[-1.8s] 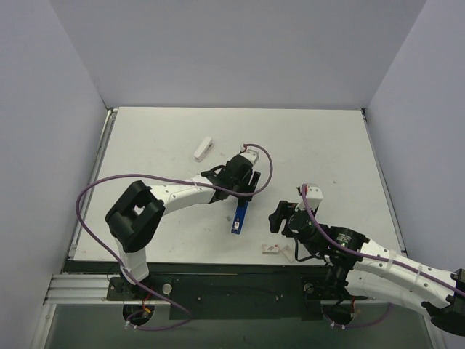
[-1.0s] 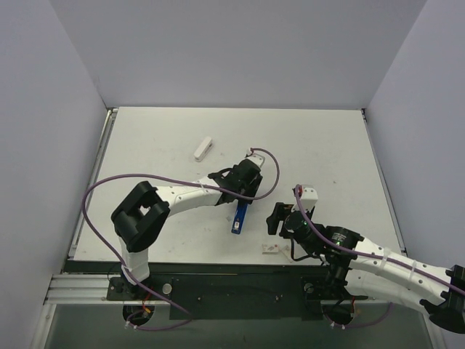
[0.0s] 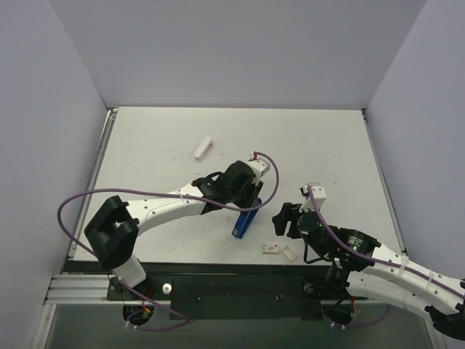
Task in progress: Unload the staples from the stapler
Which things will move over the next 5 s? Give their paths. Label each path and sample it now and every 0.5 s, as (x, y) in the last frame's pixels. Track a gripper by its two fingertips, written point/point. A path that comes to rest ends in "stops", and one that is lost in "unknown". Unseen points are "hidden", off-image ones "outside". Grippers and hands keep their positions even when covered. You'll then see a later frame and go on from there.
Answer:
blue stapler: (246, 218) (252, 234) (253, 249) (250, 259) (249, 260) (247, 259) (246, 258) (247, 254) (245, 246) (243, 236) (241, 228)
robot's left gripper: (249, 197)/(255, 202) (251, 213)/(255, 219) (250, 232)/(250, 240) (247, 239)/(246, 248) (247, 240)/(246, 249) (247, 240)/(245, 249) (245, 238)/(244, 247) (245, 233)/(245, 242) (245, 224)/(247, 232) (243, 213)/(247, 221) (239, 207)/(243, 214)
robot's right gripper: (274, 218)/(291, 217) (268, 227)/(282, 218) (259, 242)/(266, 226) (251, 254)/(254, 235) (247, 255)/(249, 241) (248, 250)/(248, 245) (256, 254)/(257, 248) (257, 254)/(261, 240) (261, 229)/(265, 224) (250, 217)/(252, 216) (245, 209)/(247, 209)

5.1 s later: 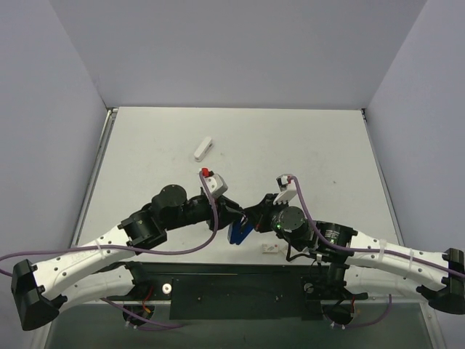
blue stapler: (240, 227) (239, 220) (242, 205) (247, 199) (251, 208) stops
robot's left gripper: (239, 206)/(243, 213) (234, 198)/(239, 205) (232, 180)/(238, 186) (240, 177)/(245, 183) (246, 178)/(246, 178) (247, 183)/(252, 189) (254, 180)/(265, 192) (262, 182)/(272, 196) (259, 189)/(268, 202) (261, 195)/(265, 200) (260, 197)/(264, 204)
robot's right gripper: (244, 209)/(246, 209) (247, 203)/(249, 202) (255, 199)/(257, 199) (266, 189)/(268, 189) (275, 185)/(277, 185) (275, 190)/(278, 190) (283, 200)/(295, 198) (286, 212)/(300, 208) (287, 212)/(301, 209) (287, 212)/(300, 209) (292, 214)/(304, 210)

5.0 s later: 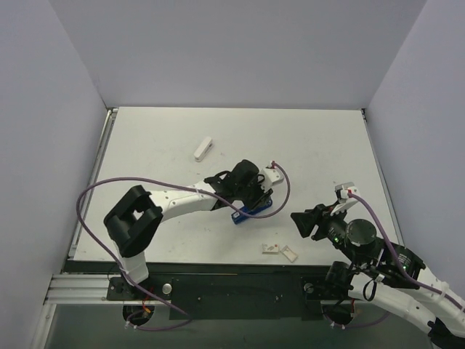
blue stapler: (252, 209) (255, 214) (251, 232) (249, 242) (248, 246) (247, 248) (247, 245) (251, 234) (251, 224) (250, 219) (248, 216)
robot's left gripper: (260, 198)/(264, 204) (261, 198)/(264, 205) (258, 218)/(259, 226) (256, 228)/(255, 236) (256, 233)/(254, 241) (252, 232)/(251, 240) (253, 227)/(252, 236) (255, 219)/(256, 227) (254, 205)/(257, 212) (253, 200)/(257, 207) (252, 197)/(256, 204)
robot's right gripper: (292, 214)/(303, 210) (297, 208)/(307, 204) (272, 226)/(280, 213) (263, 243)/(267, 225) (256, 240)/(258, 235) (259, 247)/(260, 242) (261, 250)/(264, 238) (273, 232)/(279, 219) (263, 210)/(264, 209) (260, 200)/(262, 199) (254, 199)/(256, 198)

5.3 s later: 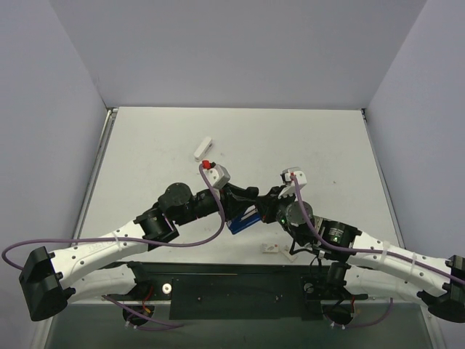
blue stapler: (246, 213) (246, 205) (246, 200) (247, 195) (244, 191) (243, 189) (246, 184) (247, 180) (238, 182) (233, 185) (229, 190)
robot's left gripper: (250, 193)/(255, 199) (248, 180)/(253, 187) (249, 172)/(255, 178) (254, 164)/(261, 170) (259, 149)/(266, 154) (263, 146)/(270, 151) (262, 145)/(269, 150) (251, 143)/(257, 148) (239, 144)/(246, 148) (225, 145)/(233, 147) (218, 156)/(224, 156)
robot's right gripper: (253, 197)/(255, 197) (251, 194)/(253, 194) (244, 194)/(246, 193) (242, 191)/(244, 191) (246, 192)/(248, 192) (244, 191)/(246, 191) (250, 187)/(252, 187) (269, 185)/(270, 185) (273, 203)/(275, 203) (250, 218)/(251, 218) (247, 212)/(248, 212)

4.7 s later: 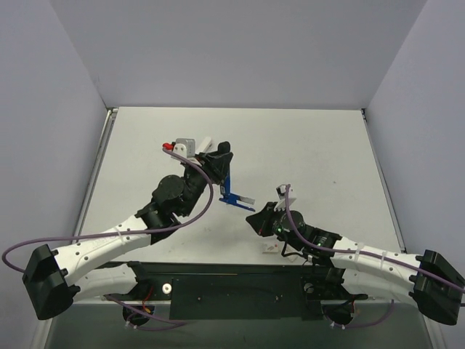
blue stapler: (231, 186) (227, 193) (224, 198) (228, 209) (233, 229) (236, 239) (241, 243) (245, 245) (247, 225) (242, 182) (235, 158)
robot's left gripper: (223, 151)/(230, 151) (214, 162)/(220, 162) (218, 180)/(224, 181) (226, 188)/(230, 191) (236, 210)/(237, 216) (240, 221)/(240, 228) (245, 227)/(244, 236) (247, 237)/(246, 245) (244, 215)/(247, 223) (238, 172)/(245, 177) (231, 140)/(238, 144)
robot's right gripper: (246, 218)/(248, 217) (248, 208)/(250, 208) (251, 202)/(252, 202) (254, 207)/(256, 207) (248, 239)/(249, 237) (243, 242)/(244, 240) (241, 244)/(241, 242) (247, 252)/(247, 250) (255, 221)/(256, 219) (271, 206)/(273, 205) (273, 212)/(275, 212)

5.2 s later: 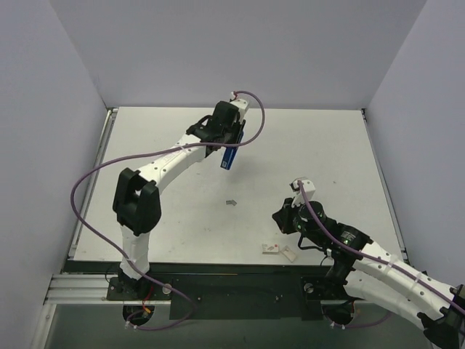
blue stapler: (232, 147) (221, 153) stops
robot's left gripper: (229, 139)/(236, 141) (220, 143)/(226, 145) (219, 148)/(229, 151) (212, 129)/(231, 136) (220, 159)/(241, 170) (211, 179)/(232, 189) (211, 181)/(232, 191) (212, 181)/(232, 191) (212, 181)/(233, 191) (208, 187)/(228, 198) (206, 193)/(225, 203)
robot's right gripper: (273, 215)/(274, 215) (272, 216)/(274, 215) (272, 220)/(280, 218) (281, 235)/(291, 233) (283, 255)/(295, 253) (286, 261)/(299, 261) (286, 262)/(299, 262) (285, 257)/(295, 257) (284, 241)/(292, 241) (266, 225)/(274, 223) (258, 218)/(268, 214)

